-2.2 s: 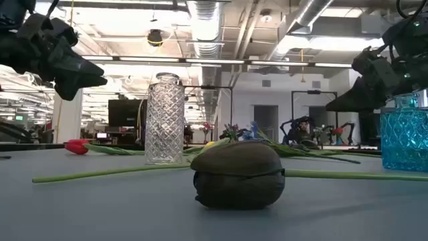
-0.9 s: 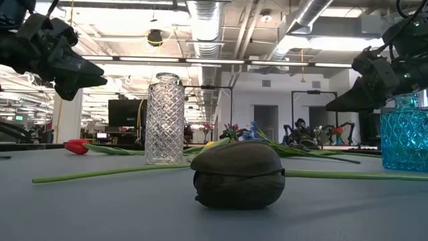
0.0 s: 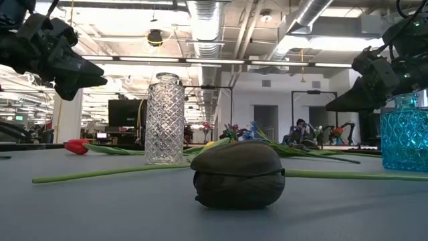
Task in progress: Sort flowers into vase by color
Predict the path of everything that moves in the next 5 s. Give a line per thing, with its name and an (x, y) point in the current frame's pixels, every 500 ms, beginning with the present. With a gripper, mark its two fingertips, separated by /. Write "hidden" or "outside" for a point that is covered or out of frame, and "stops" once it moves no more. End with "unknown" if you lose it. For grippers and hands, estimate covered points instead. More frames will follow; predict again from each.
black tulip with leaf: (324, 151) (324, 151) (324, 151) (324, 151) (324, 151) (324, 151) (324, 144) (320, 97) (335, 45) (357, 25) (365, 27)
robot's left gripper: (105, 83)/(103, 76) (106, 80)/(104, 73) (110, 76)/(111, 67) (119, 66)/(121, 60) (130, 88)/(133, 85) (132, 97)/(135, 94) stops
robot's right gripper: (325, 113)/(325, 114) (325, 111)/(324, 113) (318, 91)/(318, 94) (318, 104)/(320, 106) (329, 128)/(337, 132) (343, 159)/(350, 159) (350, 158)/(351, 158) (327, 106)/(327, 106) (323, 34)/(323, 35) (351, 9)/(350, 10) (358, 28)/(358, 29)

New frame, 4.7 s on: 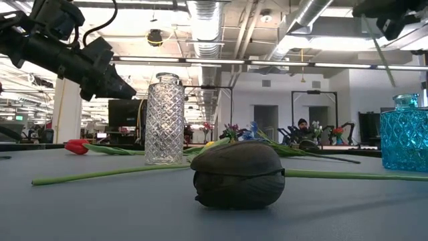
black tulip with leaf: (364, 23) (365, 29) (361, 42) (356, 47) stops
black tulip: (257, 175) (257, 175) (257, 175) (257, 175) (257, 175) (257, 175) (257, 175) (258, 175) (282, 152) (388, 35) (379, 24)
robot's left gripper: (132, 96)/(135, 94) (132, 96)/(135, 94) (132, 96)/(135, 94) (132, 96)/(135, 94) (132, 96)/(135, 94) (132, 96)/(135, 93) (134, 91)/(137, 88) (138, 82)/(141, 79) stops
robot's right gripper: (355, 14)/(354, 15) (357, 35)/(357, 36) (363, 45)/(361, 51) (383, 6)/(376, 32) outside outside outside/(392, 44) outside/(413, 178) outside outside outside

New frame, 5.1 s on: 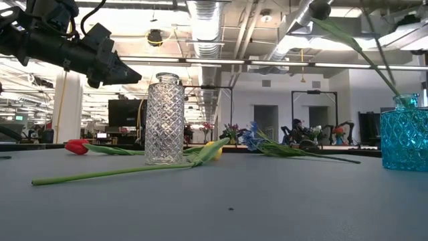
black tulip: (371, 27) (381, 30) (376, 39) (383, 43) (385, 46) (374, 47) stops
robot's right gripper: outside outside (357, 23)/(357, 23) (374, 44)/(374, 44) (402, 77)/(402, 78) (423, 49)/(427, 56) (371, 30)/(382, 37) (345, 53)/(354, 56) (313, 84)/(324, 86) (301, 121)/(312, 124) (296, 135)/(305, 139)

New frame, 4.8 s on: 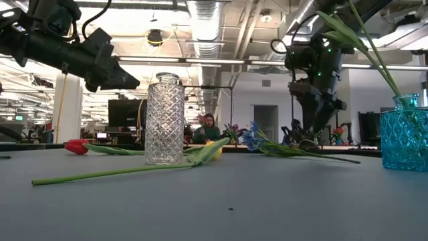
black tulip with leaf: (360, 46) (360, 46) (360, 46) (360, 46) (368, 46) stops
black tulip: (372, 46) (372, 46) (372, 46) (372, 46) (377, 46) (384, 46) stops
blue flower bunch: (284, 147) (284, 147) (284, 143) (283, 138) (309, 99) (346, 54) (352, 31) (351, 18) (375, 14) (378, 14) (385, 15)
robot's left gripper: (136, 86)/(139, 84) (137, 85)/(140, 82) (137, 85)/(140, 82) (136, 85)/(139, 83) (136, 86)/(139, 84) (135, 87)/(138, 85) (135, 87)/(138, 85) (134, 91)/(137, 89) stops
robot's right gripper: (301, 133)/(311, 136) (293, 136)/(301, 140) (290, 156)/(298, 157) (293, 160)/(297, 160) (319, 109)/(320, 109) (355, 76)/(357, 77) (340, 37)/(341, 39) (348, 33)/(348, 35) (362, 2)/(361, 5) outside (373, 4)/(372, 6)

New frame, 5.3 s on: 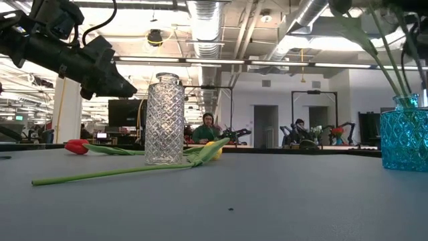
black tulip: (386, 46) (377, 46) (377, 46) (379, 46) (380, 46) (381, 47) stops
blue flower bunch: (399, 17) (386, 20) (386, 23) (387, 29) (387, 34) (389, 39) (393, 42) (397, 46) stops
robot's left gripper: (132, 94)/(136, 92) (132, 95)/(136, 91) (132, 95)/(136, 91) (132, 95)/(136, 91) (132, 95)/(136, 91) (132, 95)/(136, 91) (135, 93)/(137, 89) (107, 60)/(110, 53) (27, 75)/(6, 68) outside outside
robot's right gripper: outside (375, 6)/(375, 8) (376, 7)/(375, 9) (381, 18)/(379, 21) (385, 27)/(377, 35) outside/(388, 22) outside/(423, 15) outside/(427, 10) outside outside outside

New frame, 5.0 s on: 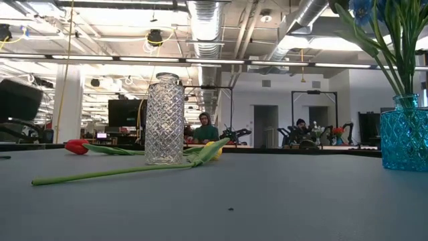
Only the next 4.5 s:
blue flower bunch: (3, 158) hidden (20, 137) (89, 20) hidden hidden hidden (322, 6) (324, 5) hidden
robot's left gripper: outside outside (4, 130)/(3, 130) outside outside outside outside outside outside outside

